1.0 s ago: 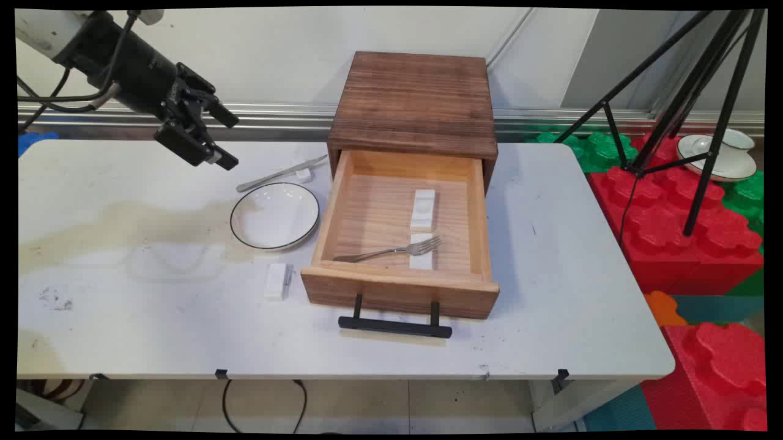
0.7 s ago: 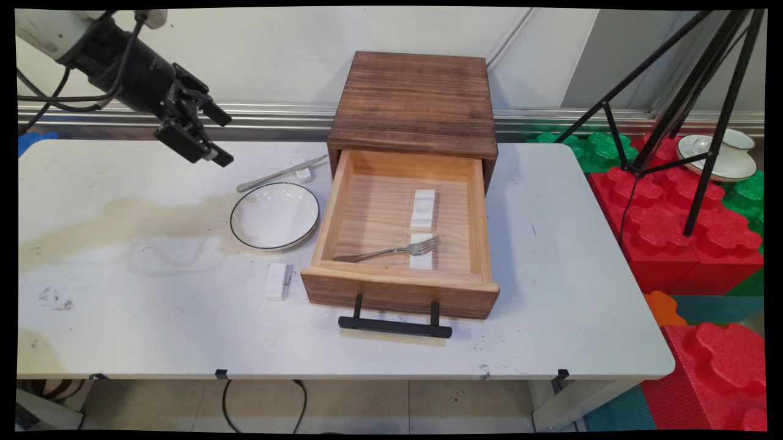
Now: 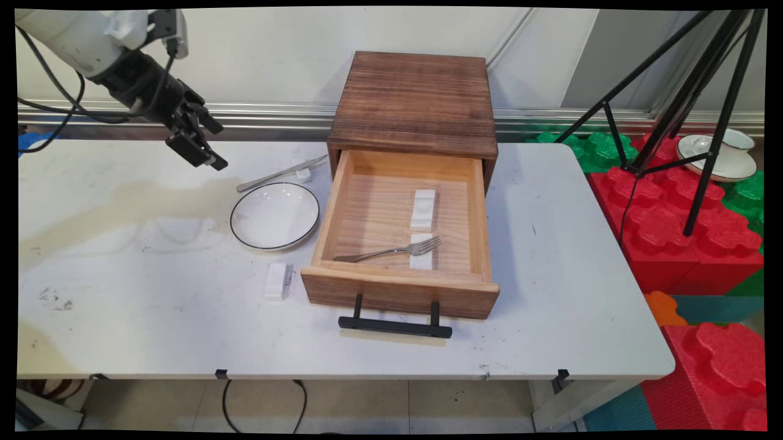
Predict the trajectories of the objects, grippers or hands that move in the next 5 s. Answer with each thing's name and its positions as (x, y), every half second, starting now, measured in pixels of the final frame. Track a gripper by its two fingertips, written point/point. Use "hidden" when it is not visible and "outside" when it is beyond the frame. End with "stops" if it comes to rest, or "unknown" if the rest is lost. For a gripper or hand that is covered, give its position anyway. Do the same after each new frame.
silver table knife: (281, 174) (281, 174) (281, 174) (281, 174) (281, 174) (281, 174) (281, 174) (281, 171) (277, 170) (266, 167) (250, 164)
black robot gripper: (224, 166)/(220, 130) (233, 166)/(227, 132) (247, 167)/(240, 136) (261, 171)/(253, 141) (273, 176)/(266, 147) (278, 182)/(272, 155) (283, 180)/(280, 167) (282, 176)/(281, 170) (278, 175)/(277, 169) (267, 172)/(266, 166) (252, 170)/(250, 163)

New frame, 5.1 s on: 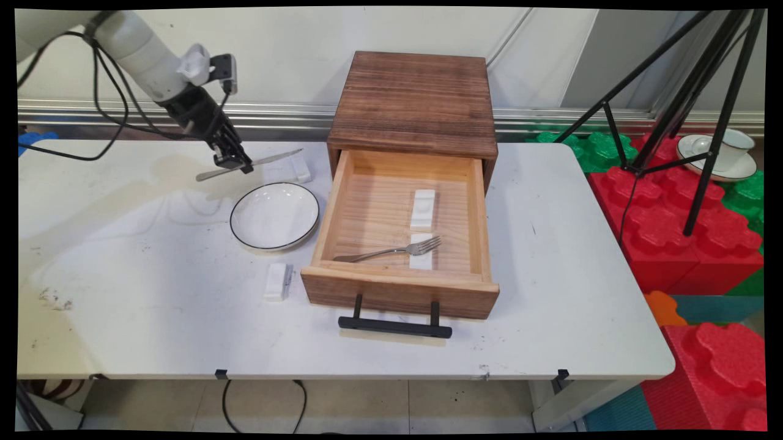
silver table knife: (248, 164) (244, 151) (254, 133) (275, 120) (306, 117) (343, 126) (379, 142) (402, 160) (409, 177) (410, 190) (411, 198)
black robot gripper: (250, 170)/(248, 163) (244, 158)/(244, 151) (253, 142)/(254, 133) (273, 128)/(274, 121) (305, 126)/(306, 118) (340, 134)/(342, 127) (377, 152)/(378, 143) (399, 169)/(399, 161) (407, 184)/(407, 177) (409, 197)/(409, 189) (410, 204)/(410, 197)

